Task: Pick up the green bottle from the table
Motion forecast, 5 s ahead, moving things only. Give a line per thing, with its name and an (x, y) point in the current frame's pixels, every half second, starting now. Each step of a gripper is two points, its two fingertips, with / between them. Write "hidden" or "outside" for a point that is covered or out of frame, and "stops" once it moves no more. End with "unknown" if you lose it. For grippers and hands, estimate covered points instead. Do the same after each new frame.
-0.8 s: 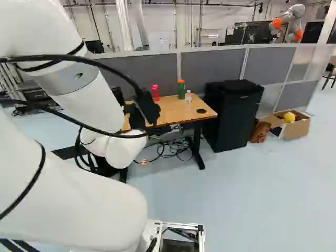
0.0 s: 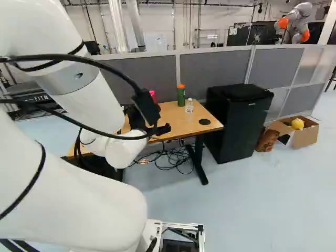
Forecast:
green bottle with orange cap: (181, 96) (181, 101) (182, 104) stops
black robot gripper: (170, 127)/(140, 120) (170, 127)/(140, 120) (170, 123)/(143, 116) (173, 119)/(148, 113) (176, 116)/(153, 110) (179, 113)/(157, 108) (180, 110)/(160, 105) (185, 106)/(166, 101) (190, 103)/(172, 99) (192, 101)/(175, 97) (192, 100)/(177, 96)

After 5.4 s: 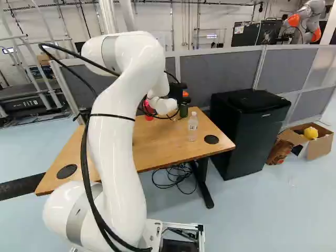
green bottle with orange cap: (184, 104) (184, 101) (183, 98) (181, 96) (178, 96) (175, 98) (173, 101) (171, 104) (167, 110) (162, 119) (157, 127)
black robot gripper: (190, 99)/(179, 97) (190, 96)/(179, 94) (190, 93)/(178, 91) (188, 91)/(176, 88) (185, 90)/(173, 88) (182, 93)/(170, 90) (181, 95)/(167, 93) (178, 98)/(165, 96) (175, 105)/(161, 102) (170, 113)/(155, 110) (166, 121)/(150, 118)

